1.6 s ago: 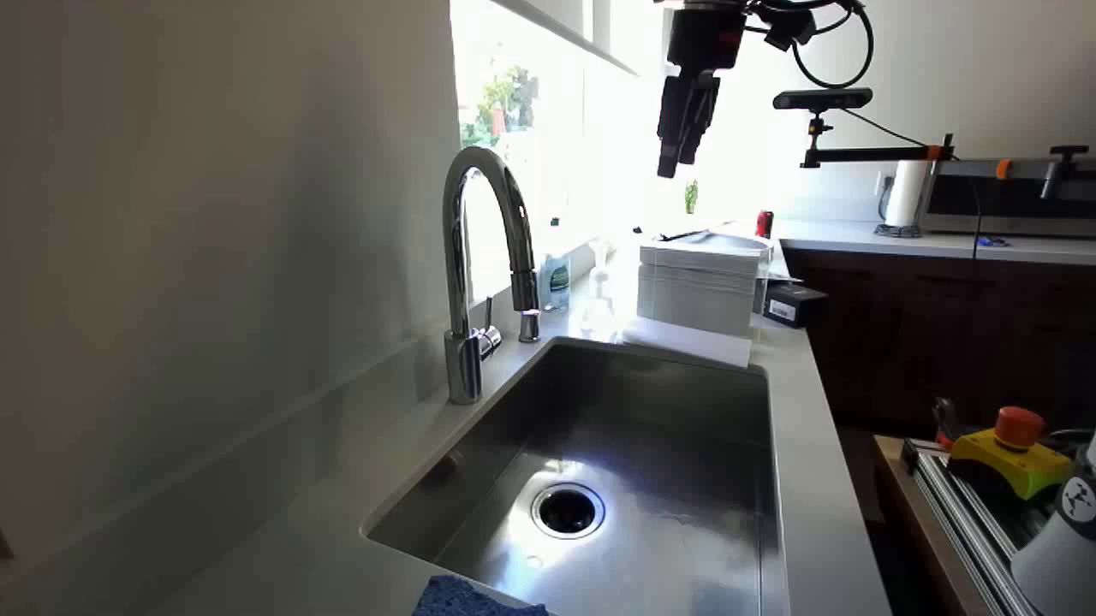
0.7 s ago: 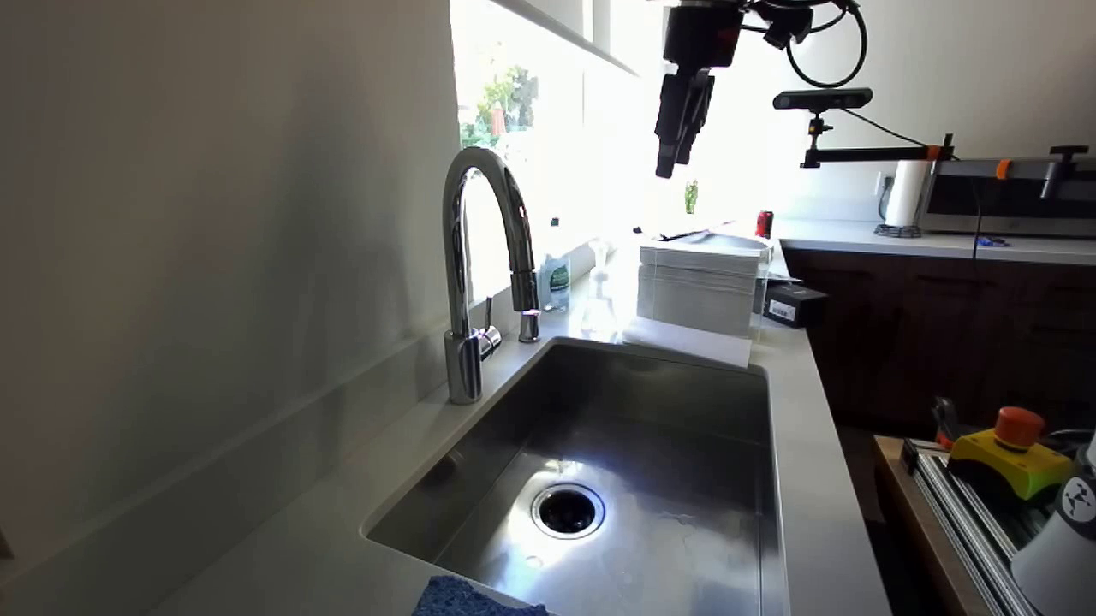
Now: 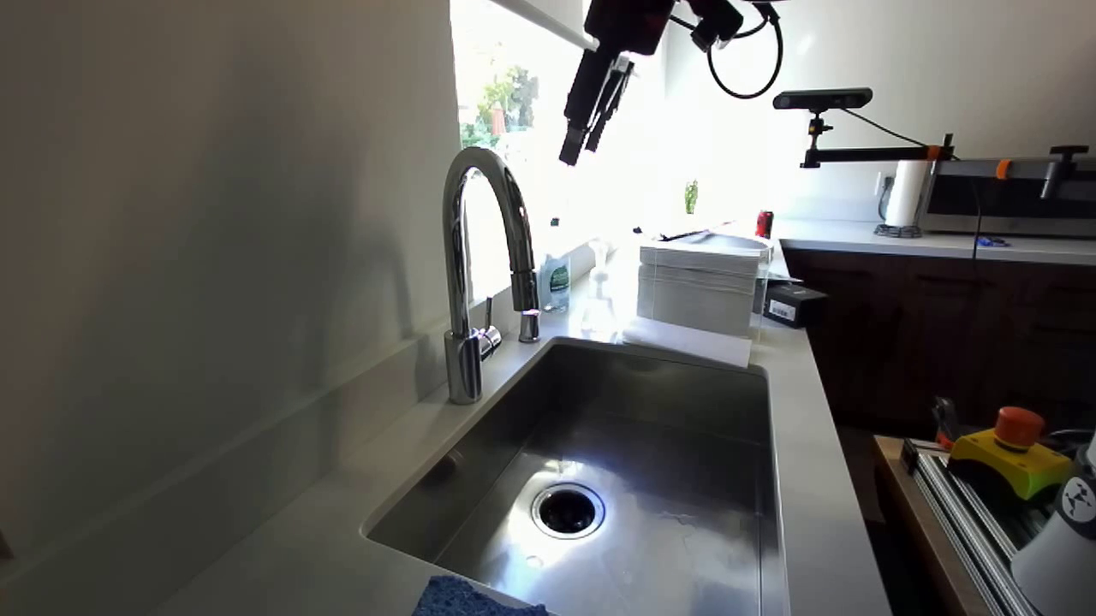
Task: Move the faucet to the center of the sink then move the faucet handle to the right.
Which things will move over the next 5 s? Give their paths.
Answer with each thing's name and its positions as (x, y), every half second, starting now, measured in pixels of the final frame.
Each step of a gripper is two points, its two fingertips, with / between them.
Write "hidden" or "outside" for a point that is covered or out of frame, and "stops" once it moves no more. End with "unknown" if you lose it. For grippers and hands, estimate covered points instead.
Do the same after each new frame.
gripper: (589, 150)/(570, 163) (544, 156)/(521, 167) (535, 169)/(511, 184) (533, 183)/(513, 195) (525, 190)/(511, 197) (526, 186)/(519, 189) (533, 181)/(518, 189) (549, 174)/(513, 192) (553, 180)/(515, 204) (551, 184)/(507, 206) (548, 191)/(501, 211)

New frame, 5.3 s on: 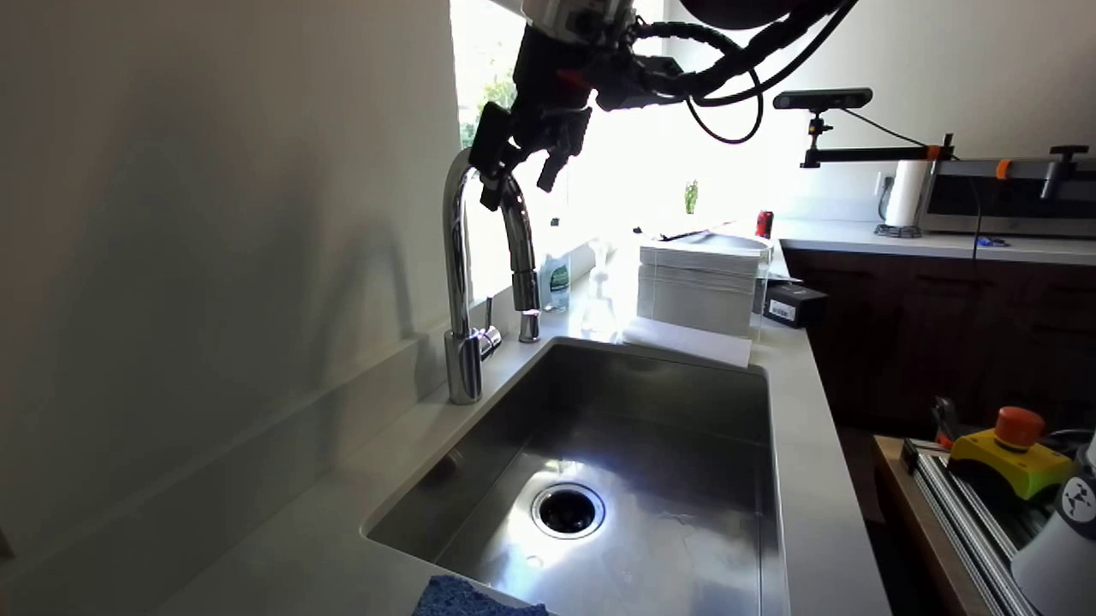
chrome gooseneck faucet spout: (490, 236) (490, 236) (490, 236) (498, 235) (511, 233) (517, 231) stops
gripper: (541, 188)/(491, 205) (527, 199)/(472, 207) (510, 218)/(483, 221) (526, 222)/(511, 224) (552, 221)/(542, 223) (564, 219)/(557, 221) (567, 222)/(567, 222) (570, 220)/(570, 220) (578, 214)/(569, 216) (624, 197)/(594, 205) (658, 183)/(629, 194)

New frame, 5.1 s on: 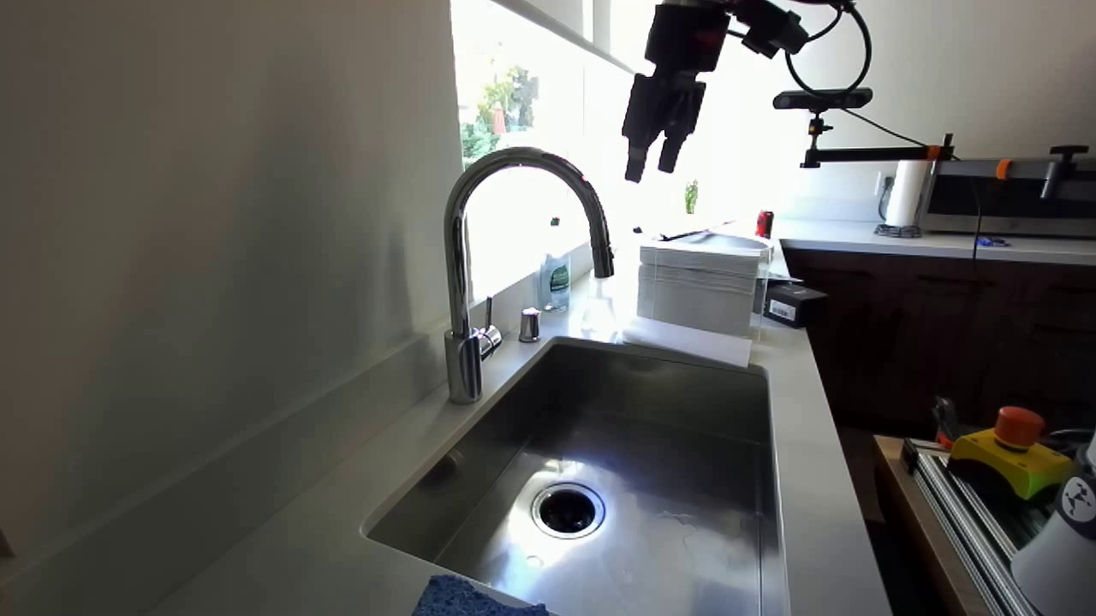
gripper: (665, 169)/(636, 179) (722, 113)/(688, 112) (720, 114)/(687, 113) (725, 125)/(700, 124) (718, 143)/(714, 143) (678, 178)/(682, 179) (673, 182)/(677, 184) (652, 214)/(659, 215) (606, 242)/(612, 243) (566, 246)/(572, 246) (561, 249)/(566, 248)

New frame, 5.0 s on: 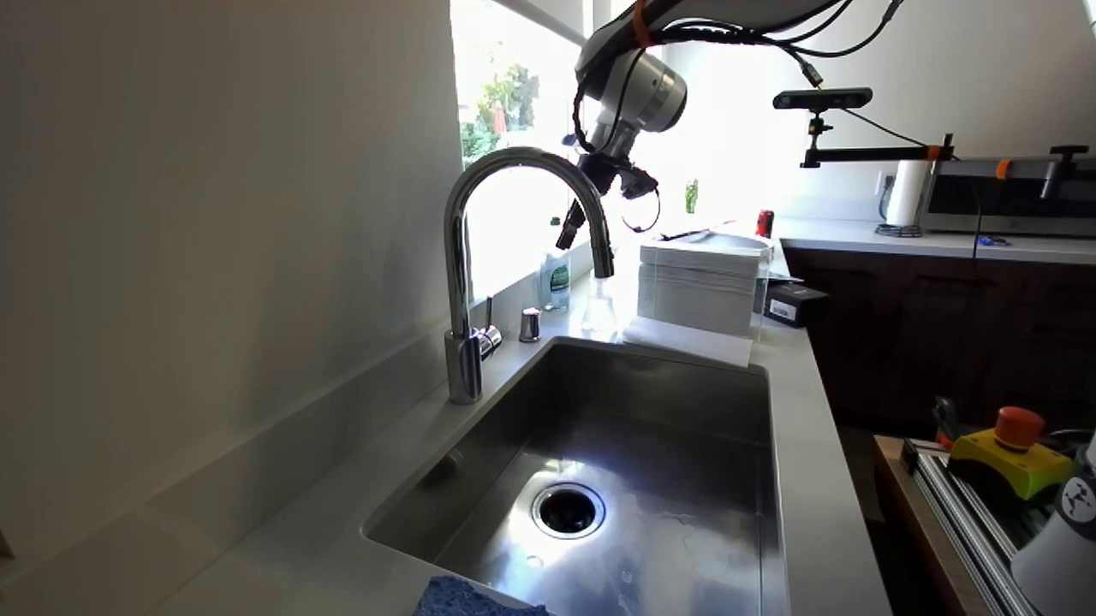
gripper: (561, 249)/(566, 248) (552, 252)/(554, 251) (529, 267)/(529, 268) (514, 278)/(513, 279) (503, 286)/(501, 287) (500, 290)/(496, 290) (506, 284)/(501, 284) (523, 288)/(523, 289) (538, 283)/(542, 285) (524, 271)/(530, 273) (500, 276)/(506, 279)

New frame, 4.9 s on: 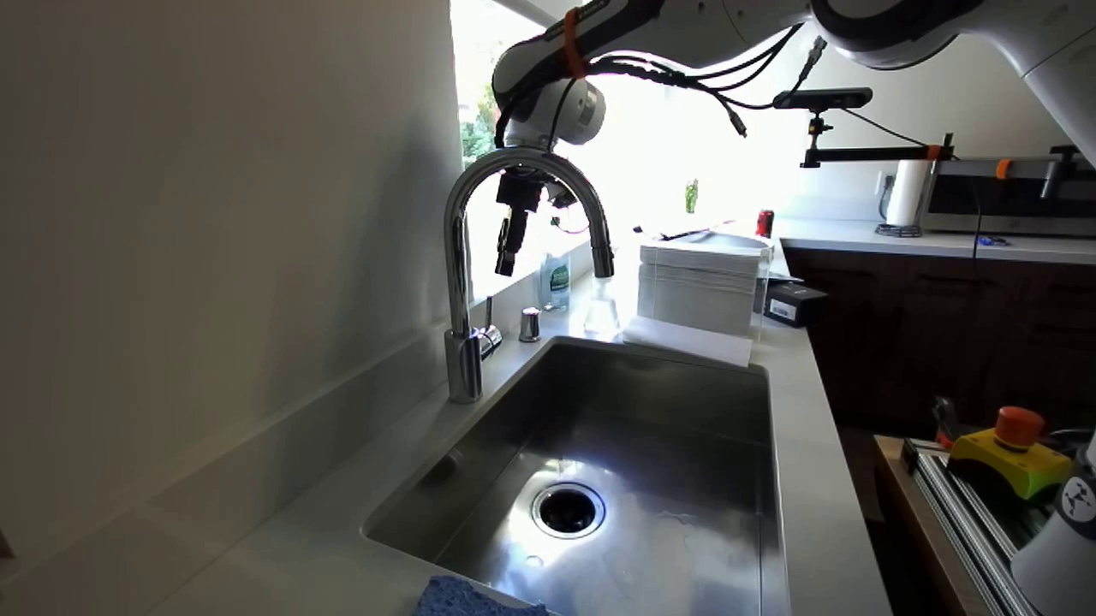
gripper: (501, 274)/(507, 276) (499, 290)/(504, 294) (492, 298)/(494, 303) (490, 304)/(490, 305) (488, 297)/(489, 301) (487, 285)/(486, 290) (490, 265)/(488, 269) (520, 250)/(520, 252) (575, 238)/(577, 240) (640, 226)/(647, 230) (669, 213)/(682, 219)

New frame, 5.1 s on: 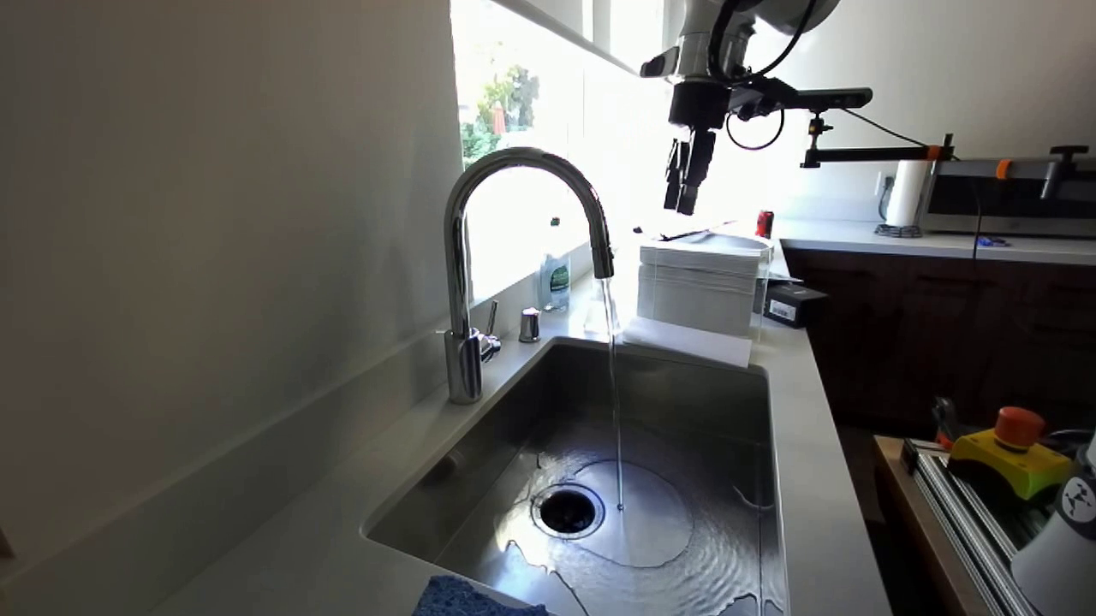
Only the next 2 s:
gripper: (670, 210)/(685, 216) (661, 195)/(678, 204) (646, 183)/(659, 196) (646, 180)/(656, 193) (640, 169)/(649, 182)

